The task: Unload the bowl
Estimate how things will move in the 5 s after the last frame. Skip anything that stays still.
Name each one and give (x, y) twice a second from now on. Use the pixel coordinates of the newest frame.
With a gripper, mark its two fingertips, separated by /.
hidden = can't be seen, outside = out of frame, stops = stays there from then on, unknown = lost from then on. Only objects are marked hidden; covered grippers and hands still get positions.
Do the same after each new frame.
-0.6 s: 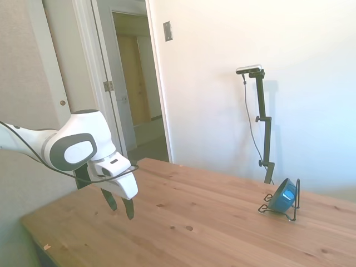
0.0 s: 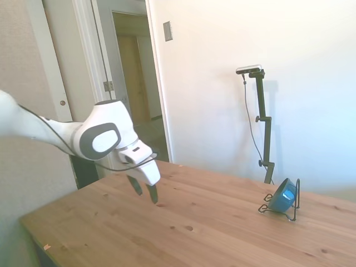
blue bowl: (283, 196) (283, 196) (283, 196) (283, 196) (283, 196) (283, 196) (283, 196) (281, 194) (279, 191) (277, 189) (254, 191)
gripper: (160, 199)/(146, 192) (206, 180)/(194, 174) (237, 177)/(225, 173) (270, 181)/(258, 178) (285, 188)/(272, 185) (291, 193)/(277, 190) (290, 192)/(276, 189) (289, 195)/(282, 193) (289, 195)/(288, 194) (285, 190)/(285, 190) (239, 172)/(239, 172)

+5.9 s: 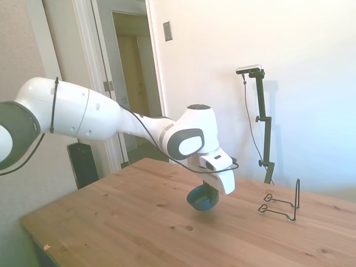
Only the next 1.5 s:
blue bowl: (202, 198) (204, 200) (206, 201) (208, 202)
gripper: (213, 202)/(213, 202) (217, 206)/(217, 206) (218, 206)/(218, 206) (222, 199)/(217, 196)

